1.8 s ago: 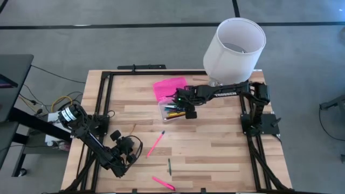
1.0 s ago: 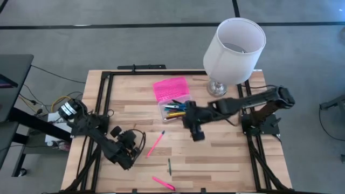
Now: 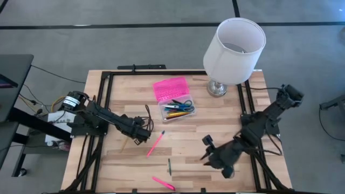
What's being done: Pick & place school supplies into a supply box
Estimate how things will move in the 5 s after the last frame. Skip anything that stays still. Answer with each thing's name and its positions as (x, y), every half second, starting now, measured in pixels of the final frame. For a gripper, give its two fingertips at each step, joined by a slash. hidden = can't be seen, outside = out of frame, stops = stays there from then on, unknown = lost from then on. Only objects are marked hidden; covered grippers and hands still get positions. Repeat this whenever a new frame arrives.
wooden pencil: (128, 138) (128, 138) (128, 138) hidden hidden hidden hidden hidden hidden (126, 95) (127, 95)
robot's left gripper: (132, 128)/(134, 131) (133, 129)/(135, 132) (134, 131)/(135, 133) (133, 134)/(133, 135) (137, 137)/(137, 137) (146, 138)/(146, 139) (158, 125)/(158, 125) (139, 104)/(140, 106) (131, 93)/(136, 100) (128, 93)/(133, 100) (130, 96)/(133, 101)
robot's right gripper: (203, 164)/(201, 160) (211, 169)/(209, 164) (208, 164)/(206, 159) (208, 164)/(206, 159) (204, 161)/(202, 156) (201, 157)/(200, 152) (201, 156)/(199, 151) (201, 156)/(200, 152) (202, 156)/(200, 152) (194, 152)/(192, 148) (192, 153)/(191, 149)

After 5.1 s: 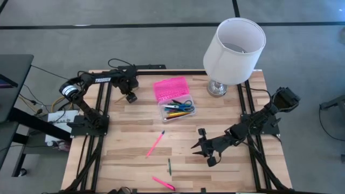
wooden pencil: (127, 95) (129, 96) (129, 97) (131, 97) (139, 98) (151, 100) (160, 102) (167, 104) (174, 106) hidden hidden
robot's left gripper: (130, 97)/(133, 102) (132, 99)/(133, 101) (132, 100)/(132, 100) (133, 98)/(133, 98) (143, 94)/(143, 94) (163, 95)/(163, 95) (172, 98)/(172, 98) (175, 102)/(175, 102) (177, 105)/(177, 106) (175, 102)/(176, 106) (163, 114)/(164, 118)

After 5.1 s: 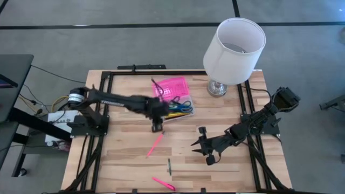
pink pencil with blue eraser: (155, 144) (155, 144) (155, 144) (155, 144) (155, 144) (156, 144) (158, 143) (164, 141) (171, 138) (175, 135) (174, 127)
robot's left gripper: (162, 116)/(163, 120) (151, 135)/(152, 140) (145, 142)/(146, 147) (138, 146)/(139, 152) (135, 147)/(136, 152) stops
robot's right gripper: (192, 151)/(191, 146) (190, 160)/(188, 156) (171, 162)/(168, 159) (160, 146)/(158, 143) (161, 140)/(158, 137) (162, 140)/(160, 137) (167, 138)/(167, 138) (175, 138)/(175, 138) (184, 135)/(184, 135) (184, 129)/(184, 129) (183, 123)/(183, 123)

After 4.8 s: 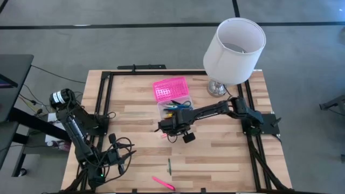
pink pencil with blue eraser: (174, 133) (174, 117) (173, 109) stops
pink pen: (164, 184) (164, 184) (164, 184) (164, 184) (164, 184) (164, 184) (164, 184) (164, 184) (164, 184) (163, 181) (161, 176)
robot's left gripper: (135, 146)/(136, 151) (135, 146)/(136, 151) (135, 146)/(136, 151) (135, 146)/(136, 151) (135, 146)/(136, 151) (135, 146)/(136, 151) (141, 150)/(142, 155) (155, 172)/(153, 177) (159, 181)/(157, 185) (158, 178)/(158, 179) (156, 171)/(155, 172)
robot's right gripper: (184, 126)/(184, 126) (185, 116)/(185, 116) (181, 107)/(181, 107) (184, 109)/(184, 109) (183, 111)/(183, 107) (182, 110)/(182, 105) (188, 119)/(186, 115) (199, 132)/(197, 127) (200, 135)/(198, 130) stops

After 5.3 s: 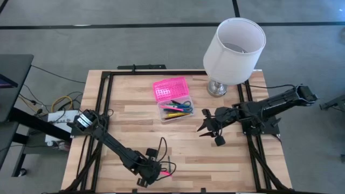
pink pen: (160, 172) (150, 156) (150, 140) (161, 120) (171, 106) stops
robot's left gripper: (152, 168)/(152, 169) (141, 154)/(141, 155) (142, 143)/(141, 143) (154, 119)/(154, 120) (168, 106)/(168, 107) (168, 103)/(169, 106) (162, 107)/(163, 112) (141, 123)/(144, 129) (136, 130)/(139, 135) stops
robot's right gripper: (199, 136)/(197, 132) (199, 138)/(197, 134) (200, 142)/(198, 137) (200, 144)/(198, 139) (204, 150)/(201, 146) (203, 149)/(200, 144) (193, 151)/(191, 147) (181, 158)/(177, 155) (172, 163)/(169, 161) (171, 162)/(167, 160) (171, 159)/(170, 158)

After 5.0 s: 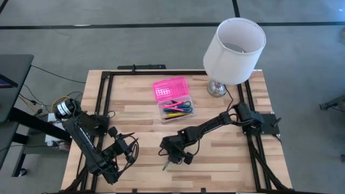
green pen: (168, 164) (171, 155) hidden hidden hidden hidden hidden hidden hidden hidden hidden
robot's right gripper: (171, 159)/(170, 158) (176, 151)/(176, 150) (189, 145)/(189, 144) (188, 147)/(187, 145) (183, 147)/(182, 145) (183, 145)/(183, 144) (185, 141)/(185, 141) (179, 128)/(179, 128) (178, 110)/(178, 110) (177, 110)/(177, 109) (178, 108)/(178, 103)

